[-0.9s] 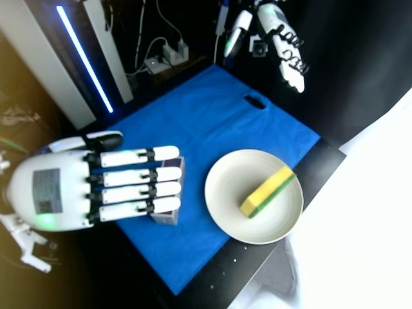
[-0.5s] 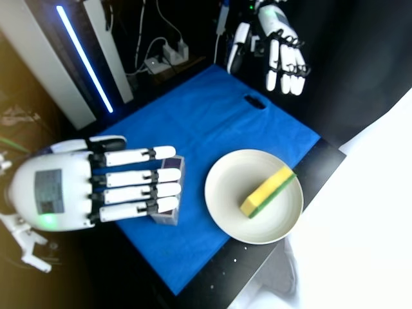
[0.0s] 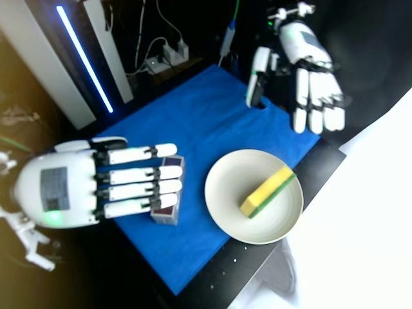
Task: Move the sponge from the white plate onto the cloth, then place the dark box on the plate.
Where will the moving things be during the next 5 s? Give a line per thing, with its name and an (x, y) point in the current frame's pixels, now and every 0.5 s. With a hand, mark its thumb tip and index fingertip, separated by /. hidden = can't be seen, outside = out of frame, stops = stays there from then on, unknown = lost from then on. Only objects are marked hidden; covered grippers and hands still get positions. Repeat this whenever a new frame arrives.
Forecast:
yellow and green sponge: (268, 192) (268, 192) (268, 192) (264, 188) (256, 171) (234, 104) (208, 106) (214, 112) (216, 120) (218, 127) (218, 127)
dark rectangular box: (168, 190) (168, 190) (168, 190) (168, 190) (168, 190) (168, 190) (168, 190) (168, 190) (168, 190) (168, 190) (180, 158)
left robot hand: (126, 143)/(176, 149) (129, 153)/(179, 155) (128, 151)/(181, 152) (128, 150)/(183, 149) (129, 149)/(184, 148) (130, 139)/(183, 136) (124, 133)/(179, 141) (130, 149)/(183, 152) (142, 170)/(190, 173) (154, 192)/(196, 195) (165, 160)/(202, 159)
right robot hand: (250, 106)/(299, 132) (266, 149)/(319, 188) (263, 163)/(304, 199) (263, 169)/(286, 198) (264, 153)/(273, 173) (241, 82)/(247, 102) (213, 91)/(216, 111) (202, 87)/(231, 119) (197, 81)/(225, 109) (191, 75)/(220, 100) (190, 74)/(220, 99)

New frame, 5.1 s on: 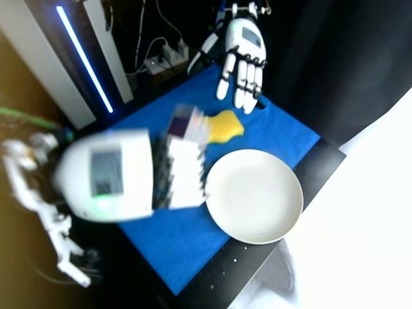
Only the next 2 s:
dark rectangular box: (183, 151) (252, 173) (260, 173) (259, 182) (262, 193)
left robot hand: (167, 153)/(203, 152) (237, 174)/(277, 177) (247, 173)/(283, 175) (247, 160)/(303, 164) (218, 144)/(300, 151)
right robot hand: (189, 73)/(220, 98) (188, 71)/(221, 95) (183, 72)/(214, 95) (184, 73)/(217, 95) (186, 71)/(222, 90)

